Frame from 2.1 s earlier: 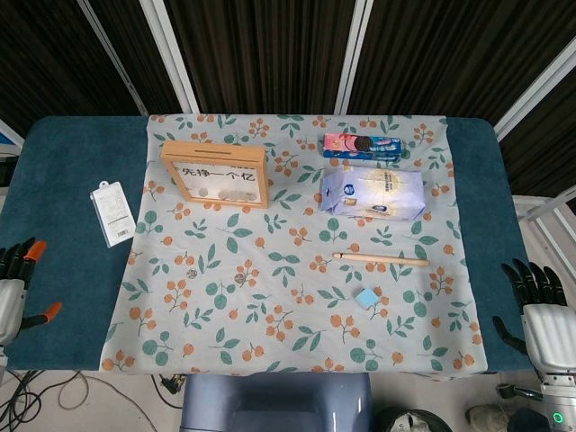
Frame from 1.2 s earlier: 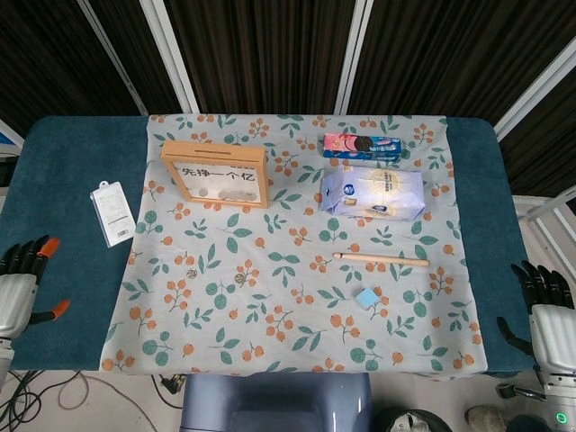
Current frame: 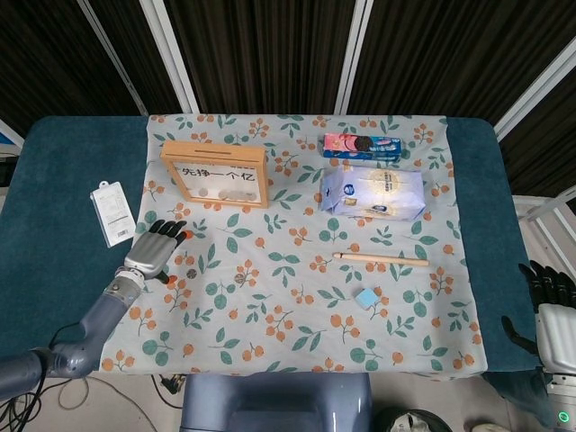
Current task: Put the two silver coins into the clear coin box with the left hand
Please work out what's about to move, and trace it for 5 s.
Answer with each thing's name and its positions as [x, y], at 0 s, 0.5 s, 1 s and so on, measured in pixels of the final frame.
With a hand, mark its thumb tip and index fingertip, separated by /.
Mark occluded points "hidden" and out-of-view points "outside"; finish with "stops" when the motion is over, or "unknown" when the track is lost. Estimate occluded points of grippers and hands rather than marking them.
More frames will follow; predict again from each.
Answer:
silver coin: [192, 274] [192, 274] [192, 274] [192, 274] [192, 274] [192, 274] [191, 272] [179, 253] [162, 206] [169, 166] [192, 149]
left robot hand: [176, 278]/[191, 234] [185, 276]/[200, 236] [190, 278]/[206, 238] [190, 279]/[206, 240] [191, 279]/[204, 241] [190, 276]/[200, 252] [191, 273]/[192, 267] [179, 253]/[180, 248] [161, 207]/[162, 203] [169, 167]/[169, 163] [192, 149]/[192, 145]
right robot hand: [504, 317]/[519, 265] [505, 317]/[522, 265] [505, 318]/[521, 266] [504, 319]/[519, 267] [503, 320]/[517, 267] [503, 320]/[517, 267] [504, 320]/[518, 268] [506, 320]/[523, 268] [509, 319]/[528, 267] [511, 318]/[531, 267] [513, 318]/[534, 266]

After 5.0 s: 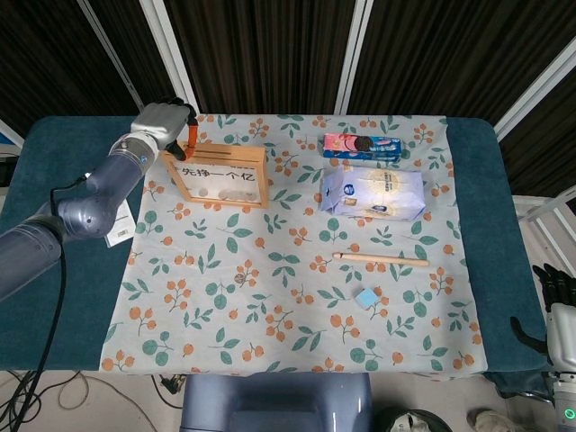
silver coin: [192, 149] [204, 147] [209, 149] [213, 150] [215, 149] [215, 148] [216, 147] [222, 194] stops
left robot hand: [192, 149]/[192, 145] [203, 149]/[204, 144] [209, 150]/[210, 147] [213, 152]/[213, 149] [215, 150]/[215, 147] [214, 144]/[217, 145] [215, 142]/[217, 146] [215, 145]/[218, 145] [208, 163]/[212, 145] [214, 214]/[223, 191] [234, 273]/[249, 249]
right robot hand: [513, 318]/[534, 266] [517, 316]/[539, 265] [520, 315]/[544, 264] [521, 315]/[545, 265] [522, 315]/[546, 265] [523, 316]/[547, 266] [524, 316]/[549, 266] [524, 315]/[550, 265] stops

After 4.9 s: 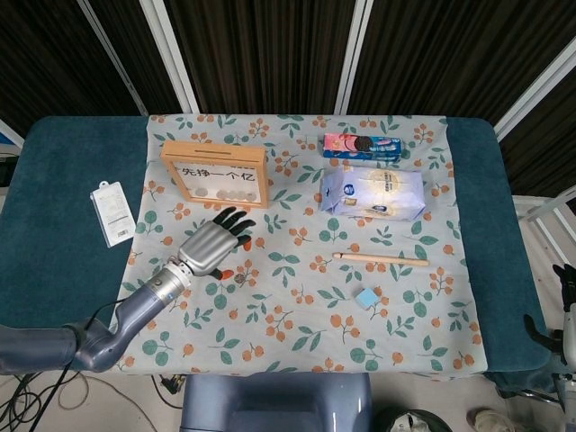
silver coin: [239, 278] [239, 278] [239, 278] [239, 278] [239, 278] [239, 278] [239, 277] [239, 271] [243, 251] [239, 203] [226, 155]
left robot hand: [233, 272]/[248, 249] [239, 279]/[256, 250] [238, 282]/[255, 256] [239, 283]/[257, 257] [241, 282]/[253, 263] [241, 282]/[245, 272] [239, 279]/[240, 274] [240, 273]/[239, 269] [243, 253]/[243, 249] [240, 205]/[238, 201] [227, 157]/[225, 153]

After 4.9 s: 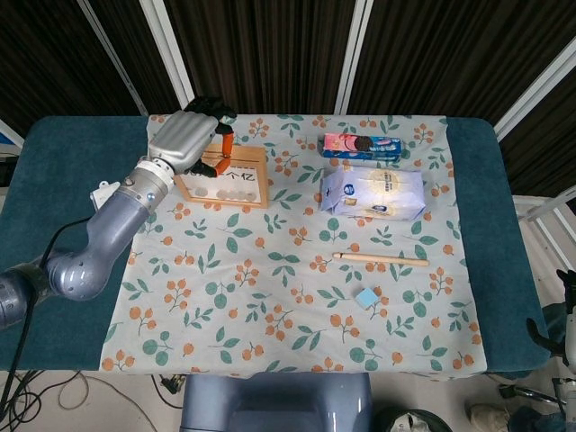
silver coin: [227, 158] [223, 145] [220, 145] [213, 147] [210, 150] [211, 150] [212, 150] [214, 150] stops
left robot hand: [228, 160]/[226, 157] [225, 147]/[223, 143] [222, 146]/[220, 143] [214, 149]/[212, 145] [211, 152]/[210, 147] [212, 152]/[211, 147] [213, 151]/[212, 147] [213, 151]/[215, 148] stops

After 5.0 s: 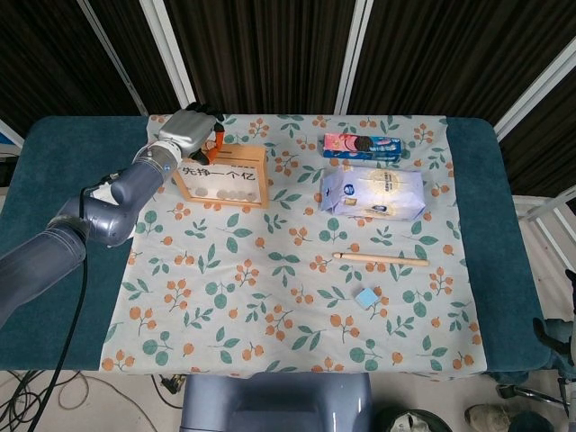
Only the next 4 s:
silver coin: [217, 149] [218, 149] [219, 149] [219, 149] [220, 150] [226, 176] [230, 193] stops
left robot hand: [216, 149]/[218, 147] [217, 149]/[219, 147] [217, 149]/[220, 146] [218, 149]/[220, 146] [219, 150]/[221, 147] [220, 152]/[221, 148] [209, 149]/[213, 142] [159, 181]/[165, 159] [100, 234]/[104, 196]
right robot hand: [536, 319]/[566, 270] [536, 319]/[566, 270] [536, 319]/[566, 270] [535, 318]/[565, 270] [535, 318]/[565, 269] [535, 318]/[565, 269] [535, 317]/[564, 269] [529, 314]/[556, 265] [521, 310]/[544, 259]

